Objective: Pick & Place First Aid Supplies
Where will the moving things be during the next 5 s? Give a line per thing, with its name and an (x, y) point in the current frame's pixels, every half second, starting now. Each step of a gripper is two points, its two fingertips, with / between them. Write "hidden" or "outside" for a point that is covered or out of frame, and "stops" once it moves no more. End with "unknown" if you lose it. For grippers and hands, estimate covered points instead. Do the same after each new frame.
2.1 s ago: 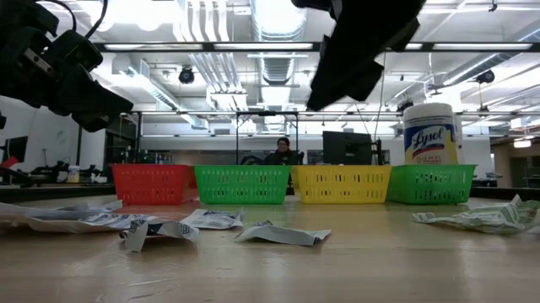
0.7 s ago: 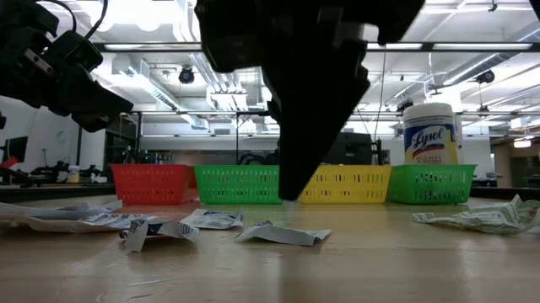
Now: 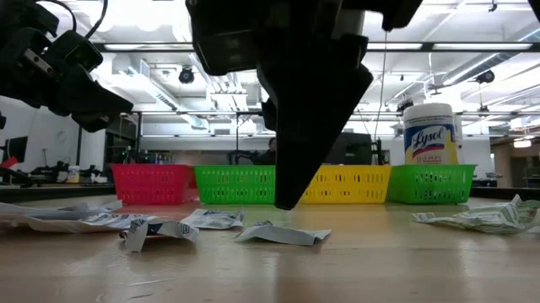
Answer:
white paper packet: (283, 234) (283, 234) (281, 234) (285, 228) (295, 193) (311, 140) (341, 130) (361, 132) (380, 133) (420, 130) (424, 129)
robot's right gripper: (288, 205)/(287, 207) (293, 236)/(293, 236) (291, 240)/(291, 239) (292, 240)/(292, 240) (309, 186)/(309, 186) (322, 133)/(322, 133) (353, 132)/(353, 132) (365, 130)/(365, 130) (379, 144)/(379, 144) (421, 139)/(421, 139) (447, 109)/(447, 109)

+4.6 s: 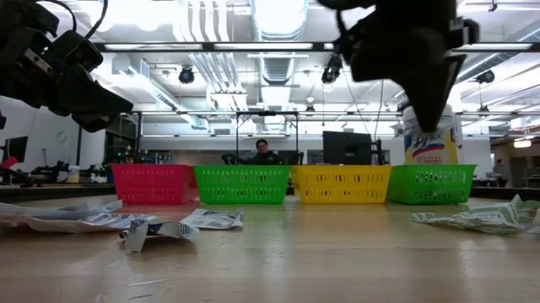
robot's right gripper: (430, 131)/(430, 131) (447, 110)/(447, 110) (420, 128)/(420, 127) (408, 135)/(408, 135) (417, 169)/(417, 169) (418, 176)/(418, 176) (404, 168)/(404, 168) (404, 167)/(411, 164) (384, 131)/(391, 131) (312, 60)/(314, 67) (281, 66)/(279, 76)

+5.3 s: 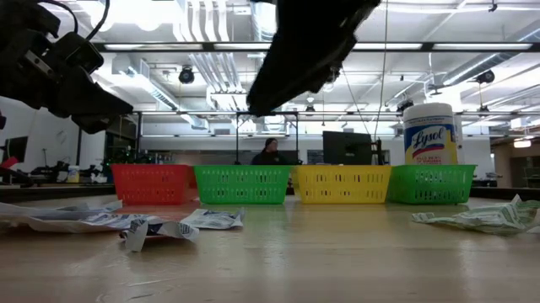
white and blue packet: (213, 219) (213, 219) (213, 219) (216, 219) (227, 219) (239, 219) (253, 217) (290, 196) (343, 163) (390, 132) (414, 112)
robot's right gripper: (252, 104)/(253, 112) (241, 168)/(244, 168) (235, 179)/(240, 179) (230, 197)/(236, 196) (243, 222)/(249, 218) (262, 224)/(264, 223) (265, 222)/(265, 222) (281, 188)/(281, 188) (344, 149)/(344, 149) (396, 129)/(396, 129) (413, 124)/(413, 124)

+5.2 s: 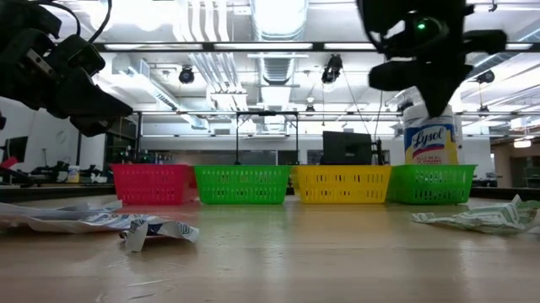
robot's left gripper: (126, 119)/(126, 119) (126, 119)/(126, 119) (126, 119)/(126, 119) (126, 119)/(126, 119) (126, 119)/(126, 119) (126, 119)/(126, 119) (126, 119)/(126, 119) (126, 119)/(126, 119) (131, 84)/(131, 84) (130, 48)/(130, 48) (156, 21)/(156, 21)
robot's right gripper: (434, 117)/(434, 117) (434, 136)/(434, 136) (412, 160)/(412, 160) (413, 167)/(415, 166) (408, 157)/(416, 154) (377, 115)/(384, 118) (324, 6)/(324, 25) outside/(321, 0) (354, 19)/(346, 27) (410, 1)/(401, 9) outside

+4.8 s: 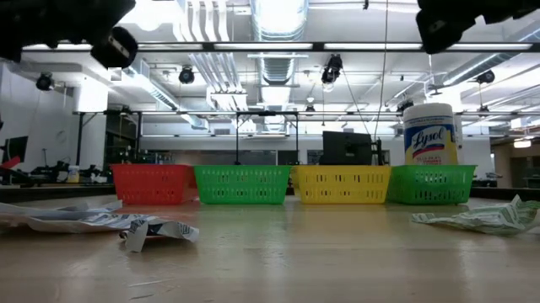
robot's left gripper: (140, 18)/(140, 18) (178, 46)/(178, 46) (183, 123)/(183, 123) (143, 163)/(143, 163) (171, 145)/(171, 145) (190, 126)/(190, 126) (179, 178)/(179, 178) (162, 178)/(162, 178) (184, 160)/(184, 160) (203, 158)/(182, 148) (197, 163)/(194, 139)
robot's right gripper: outside/(420, 2) outside stops

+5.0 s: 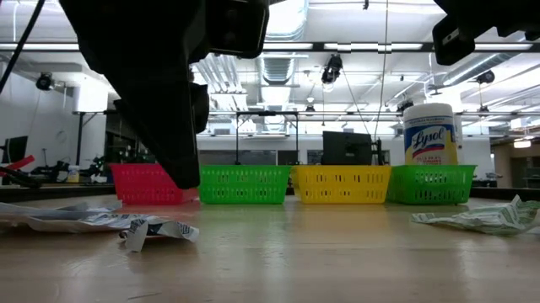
crumpled white packet with dark print: (159, 233) (159, 233) (160, 236) (161, 241) (161, 241) (170, 241) (240, 173) (323, 108) (332, 122) (348, 100) (364, 68)
robot's left gripper: (197, 163)/(194, 139) (195, 165)/(182, 144) (189, 201)/(177, 188) (184, 239)/(173, 236) (194, 241)/(189, 243) (200, 238)/(199, 239) (261, 127)/(261, 127) (325, 72)/(325, 72) (332, 103)/(332, 103) (338, 88)/(338, 88) (358, 55)/(358, 55)
robot's right gripper: outside outside outside outside outside outside outside outside outside (443, 1)/(436, 7) (439, 29)/(433, 37)

